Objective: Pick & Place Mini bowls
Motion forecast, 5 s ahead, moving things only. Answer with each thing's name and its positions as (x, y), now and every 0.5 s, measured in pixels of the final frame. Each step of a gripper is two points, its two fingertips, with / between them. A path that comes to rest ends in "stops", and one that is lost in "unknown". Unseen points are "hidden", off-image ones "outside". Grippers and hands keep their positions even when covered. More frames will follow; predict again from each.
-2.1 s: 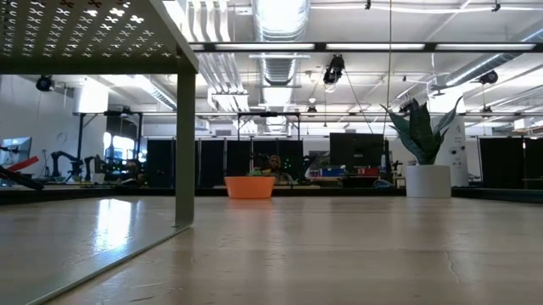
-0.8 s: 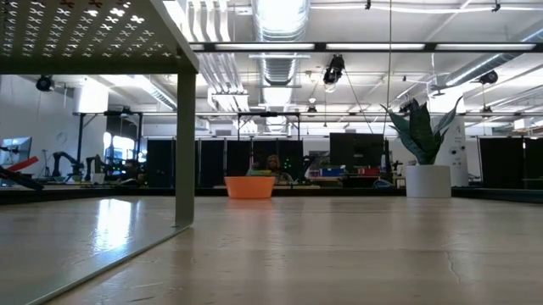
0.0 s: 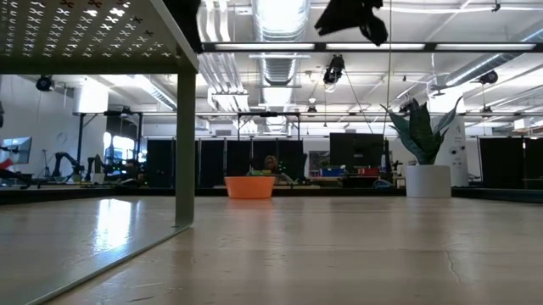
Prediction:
orange mini bowl: (249, 187) (249, 187) (249, 187) (249, 187) (249, 187) (251, 187) (252, 186) (251, 182) (250, 167) (219, 106) hidden
robot's left gripper: (194, 52)/(199, 48) (215, 102)/(222, 100) (231, 150)/(240, 148) (228, 169)/(236, 165) (224, 167)/(231, 162) (229, 170)/(236, 166) (228, 179)/(235, 175) (229, 182)/(233, 180) (233, 174)/(233, 174) (215, 113)/(215, 113) (125, 61)/(125, 61)
robot's right gripper: (316, 26)/(318, 30) (323, 62)/(326, 66) stops

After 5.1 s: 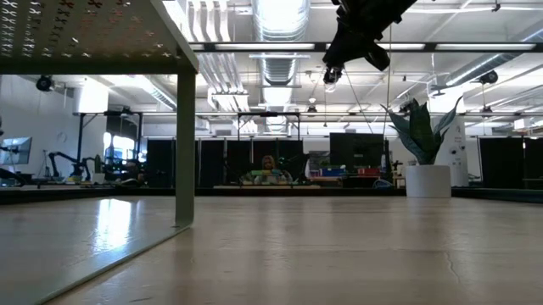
robot's left gripper: (110, 51)/(110, 51) (69, 19)/(69, 19) outside (50, 13)/(50, 13) (85, 34)/(85, 34) outside outside outside outside outside outside
robot's right gripper: (323, 61)/(325, 65) (322, 57)/(324, 61) (321, 55)/(323, 59) (321, 55)/(323, 59) (321, 55)/(323, 59) (321, 55)/(323, 59) (321, 55)/(323, 59) (321, 40)/(322, 44) stops

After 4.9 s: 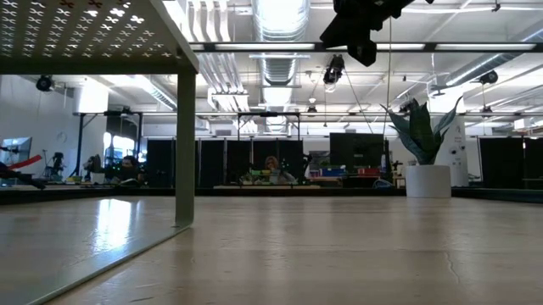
robot's right gripper: (321, 39)/(321, 44) (315, 33)/(316, 38) (315, 32)/(315, 37) (314, 33)/(315, 38) (314, 33)/(315, 38) (315, 31)/(316, 36) (361, 3)/(362, 11) outside outside outside outside

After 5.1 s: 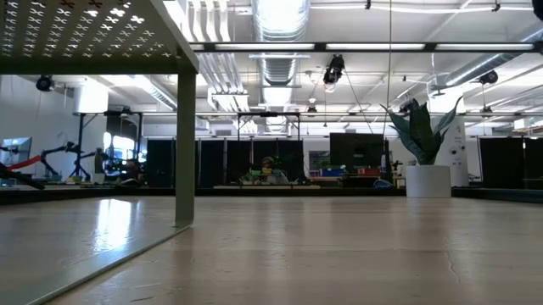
red mini bowl: hidden hidden hidden (519, 119) (422, 132) (322, 149) (311, 166) (300, 182) (295, 187) stops
robot's left gripper: outside outside outside outside outside outside outside outside outside outside (184, 13)/(184, 13)
robot's right gripper: outside outside outside outside (376, 117)/(376, 117) (318, 131)/(318, 131) (317, 172)/(317, 172) (298, 162)/(298, 162) (281, 130)/(281, 133) (280, 42)/(281, 47) outside

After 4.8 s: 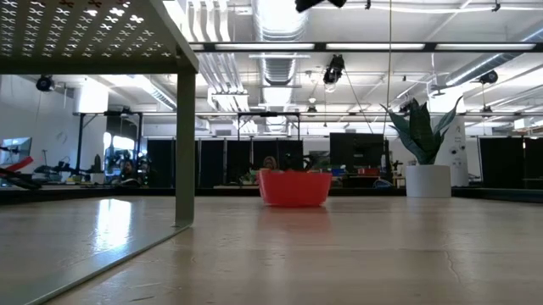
red mini bowl: (294, 188) (295, 189) (296, 190) (296, 190) (296, 190) (296, 190) (296, 190) (255, 117) (209, 38) hidden hidden
robot's left gripper: outside (213, 44)/(213, 44) (238, 98)/(238, 98) (254, 115)/(258, 114) (257, 152)/(266, 150) (259, 172)/(268, 171) (264, 190)/(269, 189) (257, 155)/(257, 155) (207, 67)/(207, 67) outside outside
robot's right gripper: (296, 8)/(297, 12) outside outside stops

